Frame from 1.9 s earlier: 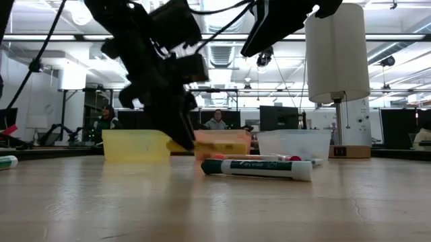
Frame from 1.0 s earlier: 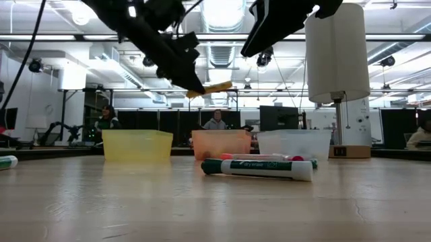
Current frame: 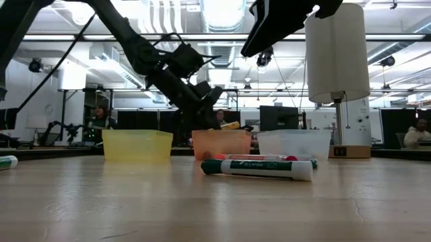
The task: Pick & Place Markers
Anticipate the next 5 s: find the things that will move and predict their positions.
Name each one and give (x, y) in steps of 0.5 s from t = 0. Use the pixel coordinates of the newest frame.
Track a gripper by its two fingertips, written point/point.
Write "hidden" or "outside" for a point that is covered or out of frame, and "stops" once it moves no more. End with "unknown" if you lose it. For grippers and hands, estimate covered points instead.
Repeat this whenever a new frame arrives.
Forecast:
yellow marker: (224, 128) (222, 155) stops
robot's left gripper: (216, 129)/(219, 128) (216, 129)/(220, 127) (215, 108)/(220, 102) (180, 58)/(183, 49) (172, 34)/(171, 22) (169, 17)/(165, 3) (165, 10)/outside outside outside (133, 5)/outside (137, 8)/outside
robot's right gripper: (248, 55)/(244, 55) (248, 55)/(244, 55) (248, 55)/(244, 55) (248, 55)/(244, 55) (248, 55)/(244, 55) (248, 55)/(244, 55) (236, 43)/(233, 45) (227, 38)/(228, 39) (239, 29)/(240, 31) (256, 41)/(258, 41) (259, 49)/(262, 50)

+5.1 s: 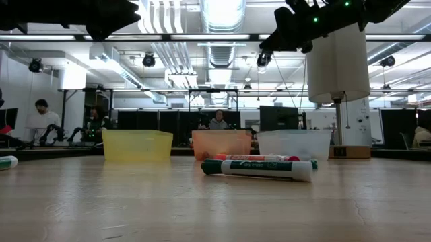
orange marker: (247, 159) (247, 159) (247, 159) (247, 159) (247, 159) (246, 159) (237, 155) (213, 103) (192, 39) (182, 0) (179, 0)
robot's left gripper: (138, 10)/(137, 2) (154, 18)/(152, 7) (152, 11)/outside outside outside outside outside outside outside outside outside
robot's right gripper: (259, 48)/(262, 50) (256, 44)/(260, 50) (253, 44)/(253, 54) (256, 101)/(258, 106) (240, 136)/(243, 138) (258, 165)/(259, 164) (255, 163)/(256, 163) (222, 113)/(224, 114) (200, 45)/(201, 48) outside outside

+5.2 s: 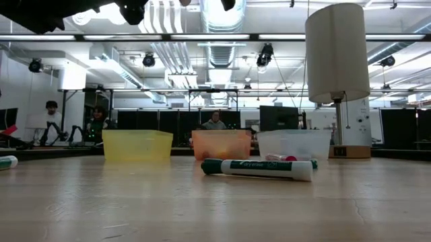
orange marker: (178, 0) (178, 0) (171, 8) (147, 48) (143, 87) (142, 113) (143, 127) hidden hidden hidden hidden
robot's left gripper: outside outside outside (148, 40)/(150, 39) (144, 83)/(147, 81) (147, 108)/(150, 107) (146, 133)/(149, 133) (147, 140)/(151, 139) (151, 127)/(157, 125) (165, 92)/(170, 87) (170, 24)/(168, 12)
robot's right gripper: outside outside (176, 1)/(184, 13) (183, 12)/(193, 25) (185, 12)/(194, 25) (186, 16)/(195, 29) (189, 24)/(198, 36) (189, 24)/(198, 36) (194, 31)/(202, 42) (210, 61)/(217, 73) (231, 104)/(232, 111)

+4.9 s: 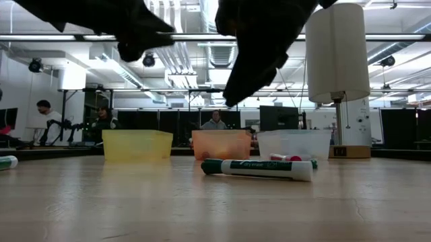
green dry erase marker: (257, 169) (257, 169) (257, 169) (250, 166) (241, 162) (213, 113) (184, 37) (174, 20) (173, 18) (172, 17) (164, 37)
robot's left gripper: (173, 37)/(173, 27) outside outside outside outside outside outside outside outside outside (162, 7)/(161, 1)
robot's right gripper: (227, 96)/(229, 104) (243, 115)/(245, 124) (273, 156)/(274, 161) (271, 192)/(269, 185) (262, 183)/(262, 181) (226, 126)/(227, 127) (188, 36)/(190, 38) (175, 14)/(177, 16) (171, 15)/(173, 17) (171, 18)/(175, 22) (192, 49)/(203, 54)

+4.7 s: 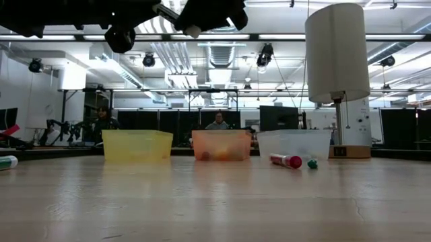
green dry erase marker: (171, 16) (159, 51) (148, 86) (144, 114) (145, 130) hidden hidden hidden hidden hidden hidden
robot's left gripper: outside (160, 24)/(161, 20) (141, 69)/(144, 68) (144, 103)/(147, 102) (148, 123)/(151, 122) (147, 130)/(150, 129) (144, 129)/(151, 127) (170, 89)/(175, 84) outside outside outside
robot's right gripper: (177, 28)/(183, 32) (198, 63)/(211, 66) (203, 75)/(217, 78) (202, 72)/(215, 76) (205, 78)/(218, 81) (205, 79)/(218, 82) (206, 80)/(219, 83) (234, 106)/(249, 105) (259, 133)/(273, 132) (277, 151)/(293, 150) (280, 165)/(292, 165)

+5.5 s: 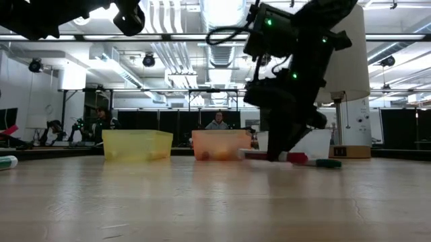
red marker: (273, 156) (218, 100) (179, 36) (172, 9) (170, 7) (171, 8) (171, 9) (172, 10) (162, 50) (151, 90) (140, 130)
robot's left gripper: outside outside outside outside outside outside outside outside (163, 45)/(166, 42) (149, 82)/(152, 81) (145, 125)/(148, 124)
robot's right gripper: (273, 161)/(275, 161) (218, 105)/(221, 107) (179, 40)/(182, 44) (166, 5)/(169, 10) (167, 8)/(170, 12) (167, 9)/(170, 13) (168, 12)/(173, 18) (185, 53)/(198, 63) (213, 102)/(229, 108) (208, 97)/(224, 105) (209, 98)/(224, 105)

